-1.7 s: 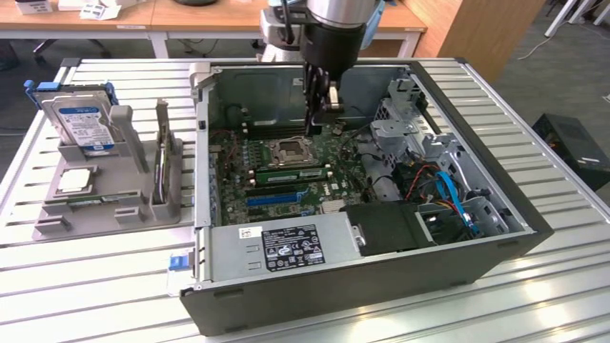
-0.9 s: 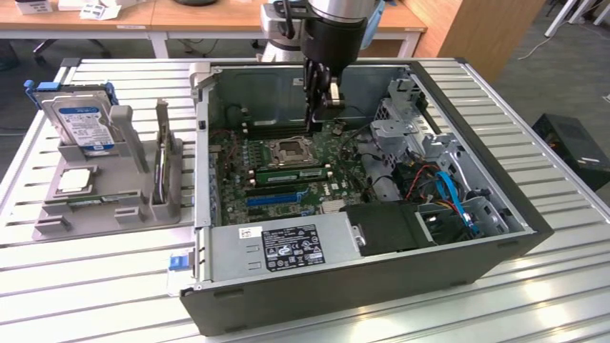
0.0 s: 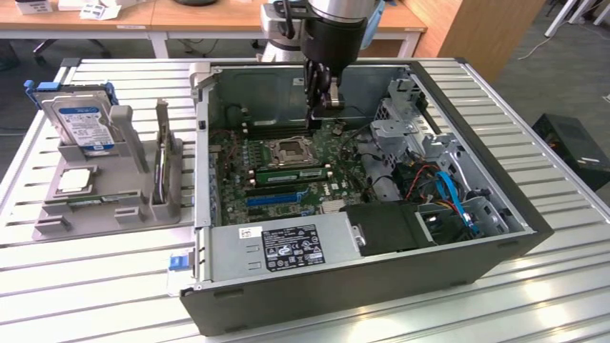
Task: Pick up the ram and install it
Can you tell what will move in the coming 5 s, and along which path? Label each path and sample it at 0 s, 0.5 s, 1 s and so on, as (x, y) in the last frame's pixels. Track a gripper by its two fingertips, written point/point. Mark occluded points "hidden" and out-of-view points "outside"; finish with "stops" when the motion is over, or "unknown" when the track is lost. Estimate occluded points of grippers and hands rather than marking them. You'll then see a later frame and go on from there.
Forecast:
robot gripper: (315, 130)/(314, 127) (315, 129)/(315, 126) (316, 129)/(316, 126) (317, 129)/(316, 126) (319, 129)/(318, 126) (323, 129)/(322, 126) (328, 129)/(327, 126) (331, 128)/(330, 125) stops

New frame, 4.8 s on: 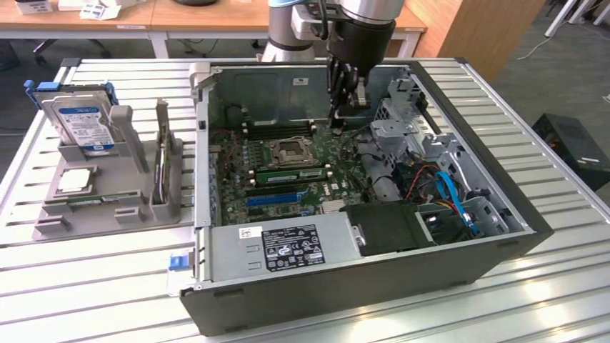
robot gripper: (336, 128)/(336, 125) (336, 130)/(335, 127) (336, 132)/(335, 129) (336, 133)/(335, 131) (335, 136)/(334, 133) (334, 138)/(333, 135) (333, 141)/(332, 138) (332, 143)/(331, 140) (332, 146)/(331, 143) (331, 148)/(330, 146) (330, 151)/(329, 148)

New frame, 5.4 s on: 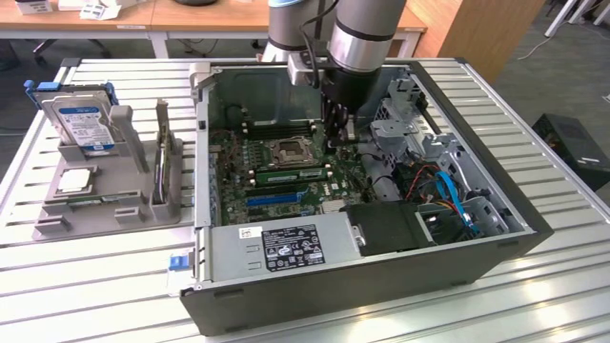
robot gripper: (330, 153)/(329, 151) (329, 156)/(328, 153) (328, 158)/(328, 155) (328, 160)/(327, 157) (328, 162)/(327, 159) (327, 165)/(326, 162) stops

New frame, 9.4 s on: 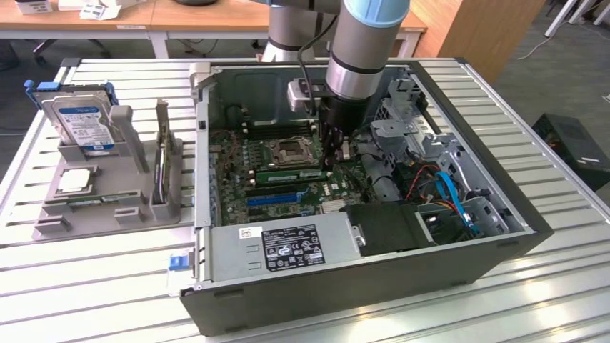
robot gripper: (327, 171)/(326, 169) (327, 171)/(326, 169) (327, 170)/(326, 167) (327, 168)/(326, 165) (326, 167)/(325, 164) (325, 165)/(324, 163) (324, 164)/(323, 161) (320, 164)/(319, 161) (313, 165)/(312, 162) (305, 166)/(304, 163) (299, 166)/(298, 163)

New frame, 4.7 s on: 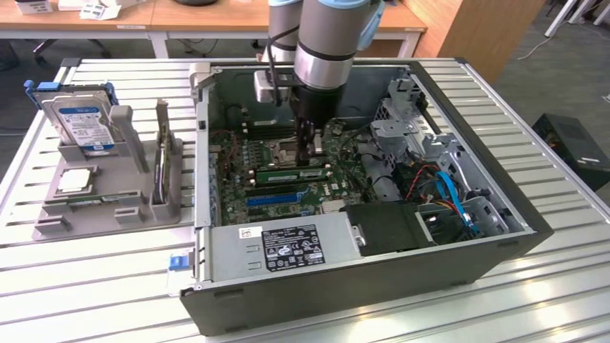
robot gripper: (302, 166)/(301, 163) (297, 166)/(296, 163) (291, 167)/(291, 164) (285, 167)/(285, 165) (282, 168)/(282, 165) (281, 168)/(281, 165) stops

